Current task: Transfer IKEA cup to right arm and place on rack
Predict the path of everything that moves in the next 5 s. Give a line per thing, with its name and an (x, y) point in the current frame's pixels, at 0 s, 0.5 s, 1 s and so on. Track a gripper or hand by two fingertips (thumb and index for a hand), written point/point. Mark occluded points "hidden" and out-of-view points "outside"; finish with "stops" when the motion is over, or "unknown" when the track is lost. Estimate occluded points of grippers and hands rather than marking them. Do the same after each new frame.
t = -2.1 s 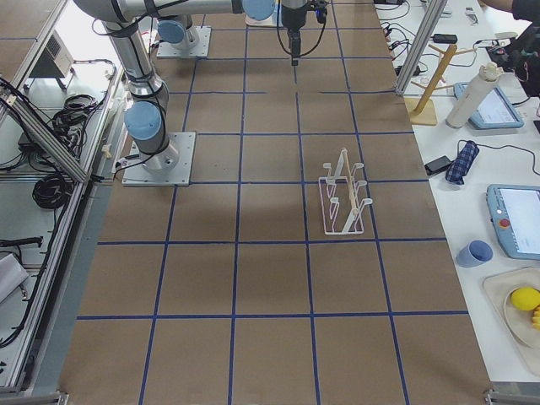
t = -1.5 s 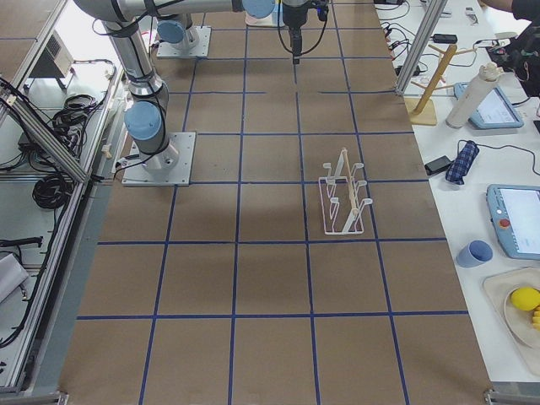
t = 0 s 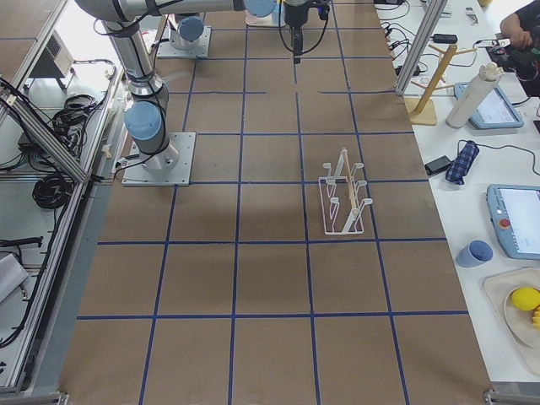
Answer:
person's hand: (529, 40)/(525, 47) (517, 45)/(513, 51) (510, 48)/(505, 53) stops
robot's left gripper: outside (290, 3)/(285, 9) (291, 8)/(285, 14) (287, 9)/(281, 16) (288, 6)/(282, 13) (286, 8)/(279, 14) (283, 12)/(276, 17) (281, 16)/(278, 19) (280, 13)/(280, 13) (288, 3)/(288, 3) (292, 4)/(292, 4)
robot's right gripper: (294, 49)/(297, 64) (295, 49)/(297, 64) (296, 50)/(298, 66) (297, 51)/(299, 68) (295, 45)/(291, 67) (290, 33)/(281, 58) (292, 15)/(277, 40) (295, 7)/(278, 30) (296, 7)/(278, 31) (295, 5)/(278, 28) outside/(275, 17)

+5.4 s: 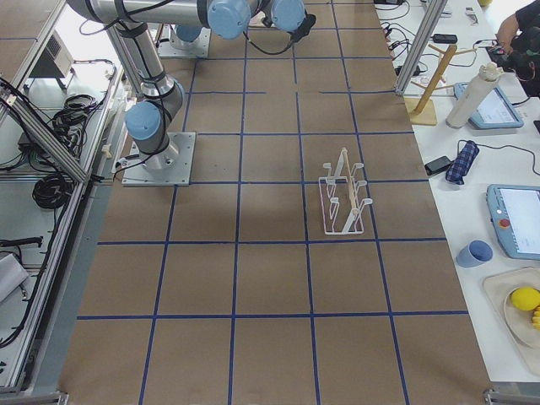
robot's left gripper: outside (293, 0)/outside outside (283, 2)/(283, 1) (280, 4)/(280, 3) (279, 4)/(279, 3) (279, 4)/(279, 3) (279, 4)/(279, 3) (279, 5)/(279, 4) (279, 6)/(279, 4) (278, 12)/outside
robot's right gripper: outside/(270, 15) outside/(271, 15) outside/(271, 18) outside/(271, 15) outside/(271, 8) outside/(270, 3) stops

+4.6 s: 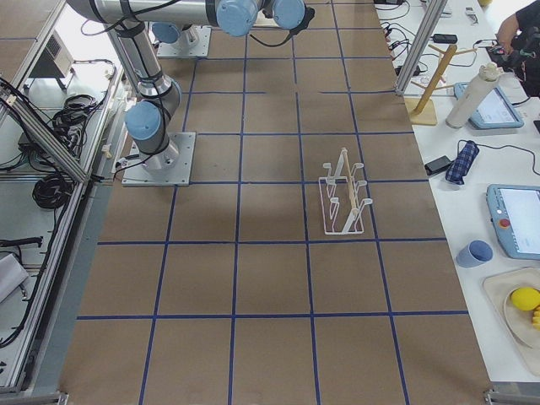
light blue cup: hidden hidden hidden hidden (301, 92) (313, 119) (322, 142) (328, 156) (330, 163) (324, 169) (321, 172)
person's hand: (509, 48)/(504, 53) (509, 48)/(504, 53) (515, 45)/(510, 51) (524, 40)/(520, 46) (530, 36)/(526, 44) outside outside outside outside outside outside
robot's left gripper: (279, 6)/(279, 4) (279, 12)/outside (284, 15)/outside (279, 31)/(282, 17) (285, 39)/(286, 38) (296, 18)/(294, 27) outside outside stops
robot's right gripper: outside/(273, 1) outside/(273, 1) (288, 2)/(276, 19) (290, 41)/(283, 57) (306, 83)/(302, 97) (319, 118)/(317, 130) (328, 139)/(325, 152) (333, 146)/(330, 159) (334, 149)/(332, 165) (334, 136)/(330, 154) (315, 88)/(313, 107)

